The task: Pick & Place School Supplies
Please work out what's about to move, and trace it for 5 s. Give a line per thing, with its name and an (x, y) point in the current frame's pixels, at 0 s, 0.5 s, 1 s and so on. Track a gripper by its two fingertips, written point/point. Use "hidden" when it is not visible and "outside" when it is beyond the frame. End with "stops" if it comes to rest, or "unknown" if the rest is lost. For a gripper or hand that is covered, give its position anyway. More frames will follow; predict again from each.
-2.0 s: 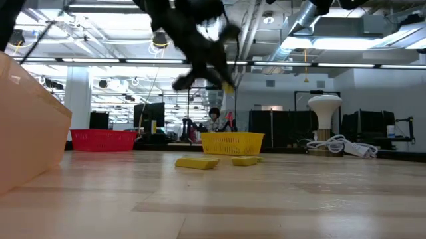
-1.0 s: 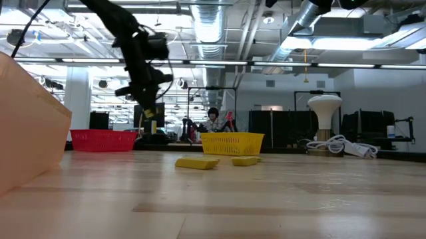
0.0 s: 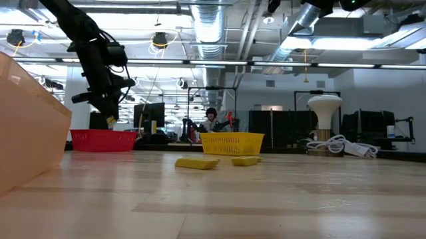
robot's left gripper: (113, 120)/(117, 119) (119, 116)/(125, 113) (183, 26)/(183, 19) (202, 10)/(202, 2) (225, 34)/(224, 28) (228, 82)/(228, 81) (200, 129)/(200, 129) (180, 151)/(180, 151) (195, 152)/(195, 152) (198, 157)/(198, 157) (193, 152)/(193, 152)

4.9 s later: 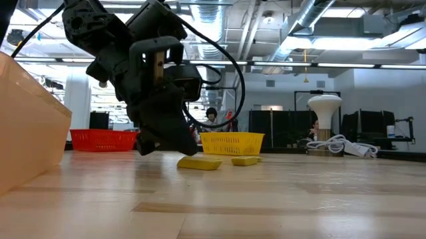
robot's left gripper: (193, 152)/(193, 152) (201, 152)/(201, 152) (199, 154)/(199, 154) (192, 173)/(192, 173) (187, 185)/(187, 185) (186, 184)/(186, 184) (179, 186)/(179, 186) (187, 147)/(187, 147) (194, 126)/(194, 126) (202, 87)/(202, 87) (193, 77)/(193, 77)
robot's right gripper: outside outside outside outside outside outside outside outside outside (254, 39)/(254, 39) (274, 77)/(274, 77)

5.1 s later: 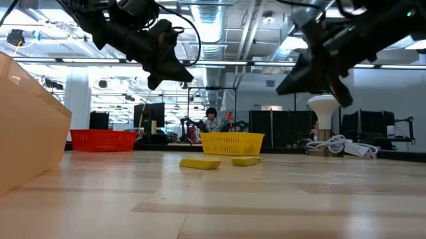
robot's left gripper: (192, 79)/(192, 79) (190, 83)/(190, 83) (188, 87)/(188, 87) stops
robot's right gripper: (277, 92)/(277, 92) (246, 134)/(246, 134) (234, 139)/(234, 139) (233, 145)/(233, 145) (234, 148)/(234, 148) (253, 131)/(253, 131) (244, 142)/(244, 142) (244, 149)/(244, 149) (255, 158)/(255, 158) (262, 165)/(262, 165) (310, 151)/(310, 151)

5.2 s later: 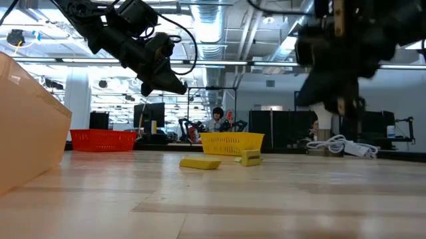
yellow eraser with black print: (251, 157) (251, 157) (251, 157) (251, 157) (251, 157) (252, 157) (233, 132) (213, 94) (195, 55) (183, 29) (182, 27)
robot's left gripper: (185, 92)/(185, 92) (180, 100)/(180, 100) (181, 99)/(181, 99) (181, 99)/(181, 99) (181, 99)/(181, 99) (181, 99)/(181, 99) (181, 99)/(181, 99) (195, 73)/(195, 73) (180, 36)/(180, 36) (169, 28)/(169, 27) (167, 25)/(166, 17)
robot's right gripper: (298, 102)/(298, 103) (288, 89)/(282, 99) (268, 114)/(255, 119) (262, 122)/(246, 128) (260, 134)/(244, 139) (259, 156)/(245, 159) (245, 149)/(243, 149) (189, 36)/(188, 38) (192, 44)/(191, 46) (179, 26)/(179, 28) (179, 25)/(179, 26)

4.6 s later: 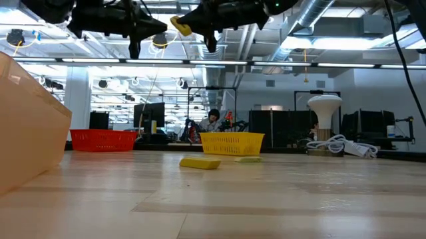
yellow eraser with black print: (181, 26) (182, 27) (182, 14) (179, 4) (179, 2) (179, 1) (180, 1) (181, 3) (181, 11) (156, 58) (128, 99)
robot's left gripper: (168, 28)/(168, 26) (168, 26)/(166, 18) (169, 24)/(168, 14) (171, 10)/(170, 0) (183, 5)/outside (189, 5)/outside (182, 4)/outside (182, 8)/(182, 6) (183, 11)/(183, 10) (160, 68)/(161, 67) (114, 107)/(115, 106)
robot's right gripper: (177, 22)/(178, 23) (179, 24)/(179, 26) (179, 10)/(179, 11) (177, 0)/(177, 2) outside/(176, 0) outside outside outside outside/(181, 11) outside/(192, 18) outside/(191, 14)

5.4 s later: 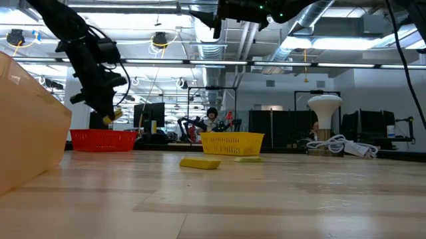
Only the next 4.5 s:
yellow eraser with black print: (113, 116) (109, 127) (108, 131) hidden hidden hidden hidden hidden hidden hidden
robot's left gripper: (112, 119)/(113, 119) (106, 132)/(107, 132) (103, 135)/(107, 135) (123, 119)/(132, 114) (157, 28)/(158, 17) (178, 71)/(179, 58) (203, 111)/(203, 105) (208, 120)/(208, 120) (205, 138)/(205, 138) (201, 150)/(201, 150)
robot's right gripper: outside/(190, 11) outside/(188, 7) outside/(188, 6) outside outside outside outside outside stops

